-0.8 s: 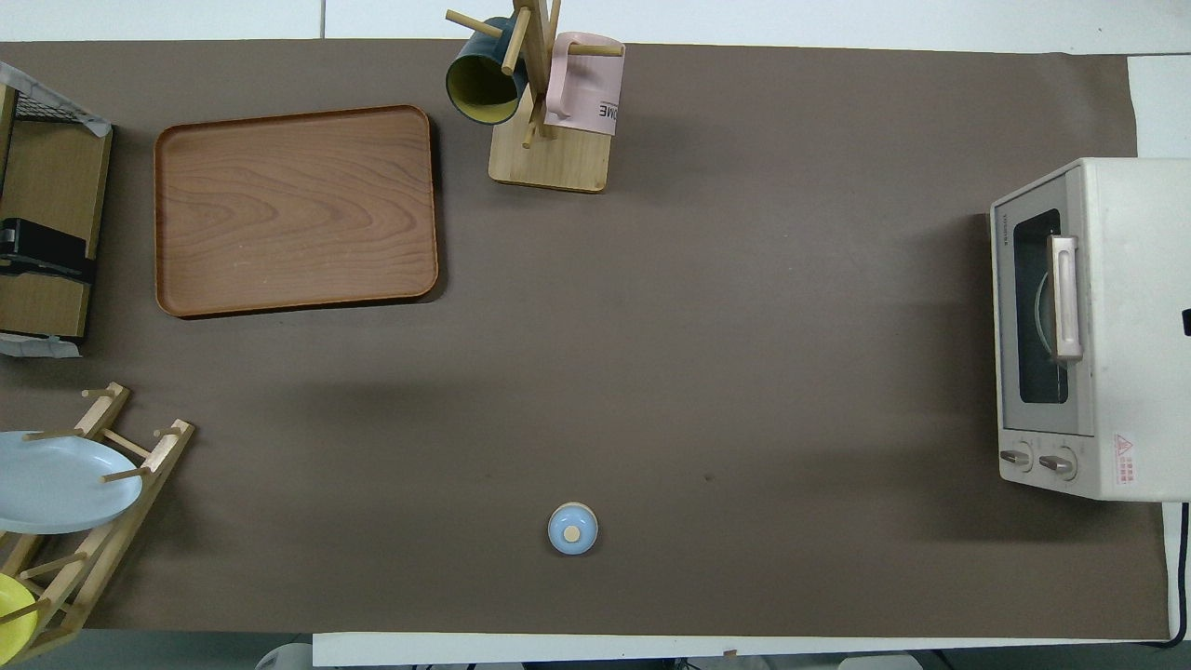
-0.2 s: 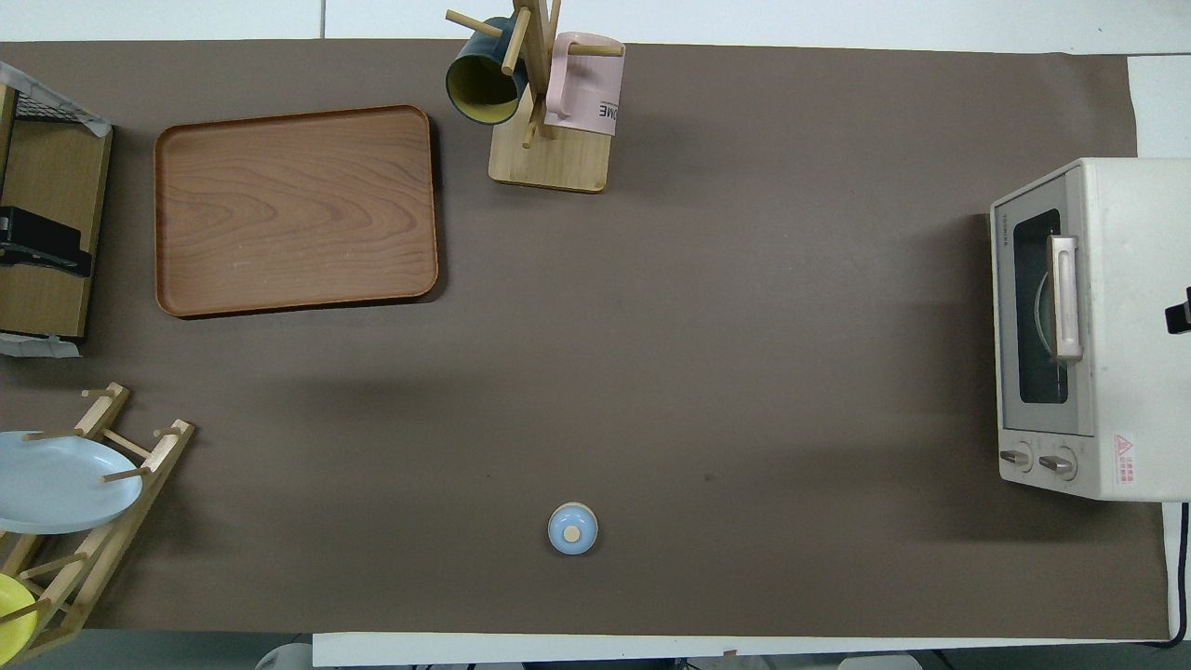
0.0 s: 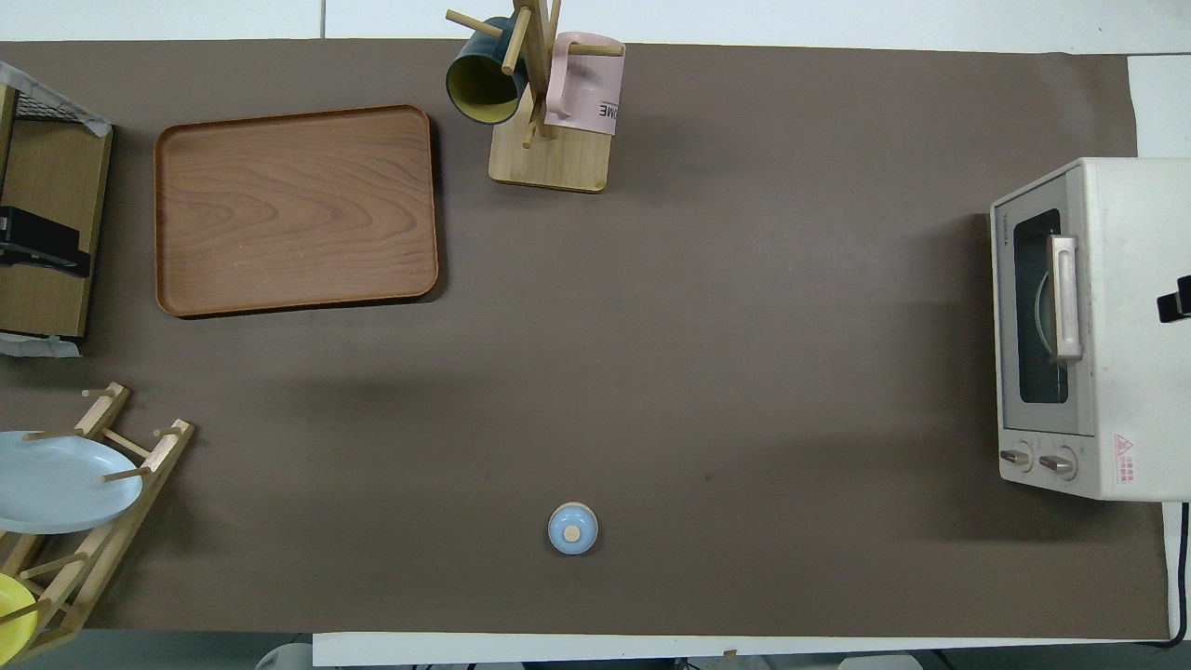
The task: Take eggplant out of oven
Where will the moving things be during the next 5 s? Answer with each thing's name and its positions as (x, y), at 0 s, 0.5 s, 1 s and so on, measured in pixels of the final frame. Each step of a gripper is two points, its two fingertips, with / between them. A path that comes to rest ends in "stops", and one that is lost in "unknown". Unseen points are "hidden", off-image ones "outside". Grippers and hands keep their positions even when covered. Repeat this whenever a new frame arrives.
toaster oven door: (1038, 303) (1038, 303) (1038, 303) (1038, 303) (1031, 303) (986, 308) (944, 314) stops
robot's right gripper: outside/(1170, 311) (1152, 271)/(1105, 277) (1096, 282)/(1095, 283) (1079, 286)/(1079, 286) (1060, 284)/(1059, 284) (953, 273)/(952, 274) (875, 271)/(874, 271) (831, 263)/(828, 263) (914, 262)/(871, 264) (988, 292)/(941, 289) (982, 308)/(956, 308)

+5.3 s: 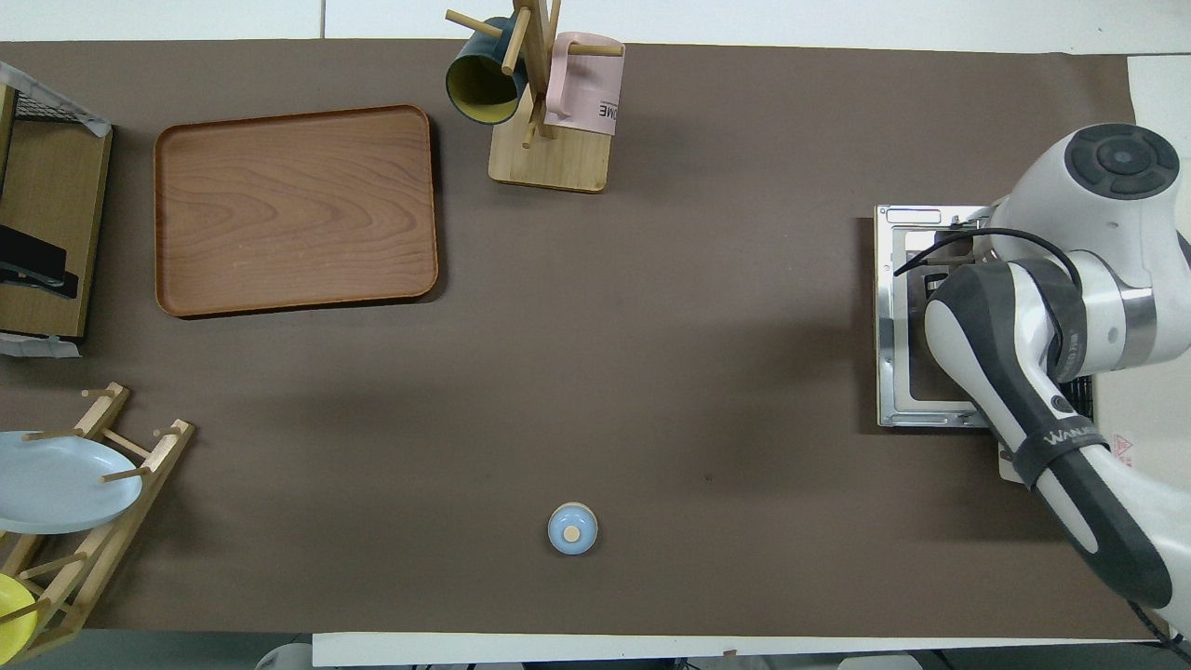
toaster oven door: (938, 316) (938, 316) (938, 316) (938, 316) (938, 316) (938, 316) (938, 316) (938, 316) hidden (1038, 303) (1038, 303)
pale green plate: hidden hidden (727, 306) (567, 327) (560, 333) (560, 333) (559, 330) (553, 311) stops
dark eggplant: hidden hidden (729, 315) (579, 332) (571, 333) (571, 333) (565, 329) (504, 298) (321, 232) (302, 222) (305, 223)
robot's left gripper: (62, 287)/outside (27, 289)/outside (14, 291)/outside (34, 301)/outside (242, 319)/(160, 319) (523, 303)/(457, 317) (588, 291)/(540, 308) (508, 273)/(482, 282) (325, 208)/(297, 212) (228, 200)/(149, 210) (74, 284)/outside
robot's right gripper: (970, 310)/(962, 310) (891, 293)/(889, 293) (646, 294)/(645, 294) (502, 321)/(500, 320) (515, 295)/(474, 289) (734, 272)/(722, 271) (855, 295)/(853, 295) (873, 298)/(871, 298) (975, 275)/(972, 276) (1118, 253)/(1054, 255) outside/(1128, 267)

